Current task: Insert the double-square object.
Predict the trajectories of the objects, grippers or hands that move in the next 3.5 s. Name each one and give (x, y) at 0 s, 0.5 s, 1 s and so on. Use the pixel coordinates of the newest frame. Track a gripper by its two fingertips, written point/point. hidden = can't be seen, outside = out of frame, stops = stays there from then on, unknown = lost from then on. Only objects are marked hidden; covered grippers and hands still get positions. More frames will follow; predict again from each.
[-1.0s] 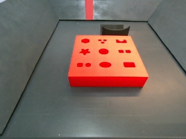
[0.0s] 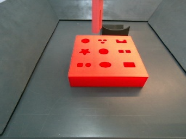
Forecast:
red two-pronged double-square peg: (97, 10) (97, 15) (107, 27) (117, 29) (128, 32) (132, 35) (129, 38) (127, 41)
gripper: outside (105, 4)/(92, 2) (113, 21)/(103, 17) (123, 23)/(115, 18) (134, 27)/(127, 22) (136, 30)/(132, 25) (133, 34)/(130, 28) (130, 40)/(127, 34)

